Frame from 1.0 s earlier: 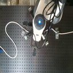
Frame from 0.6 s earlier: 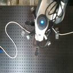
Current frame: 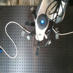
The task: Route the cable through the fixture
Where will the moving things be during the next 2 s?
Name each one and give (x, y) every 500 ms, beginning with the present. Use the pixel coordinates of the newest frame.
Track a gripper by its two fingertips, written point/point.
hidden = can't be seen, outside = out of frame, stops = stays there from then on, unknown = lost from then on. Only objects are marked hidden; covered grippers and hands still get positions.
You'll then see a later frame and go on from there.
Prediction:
white cable: (29, 32) (29, 32) (28, 31) (28, 30) (27, 29)
robot's right gripper: (40, 28)/(40, 28) (38, 26)/(38, 26) (36, 26)/(36, 25) (36, 26)/(36, 25) (34, 26)/(35, 25)

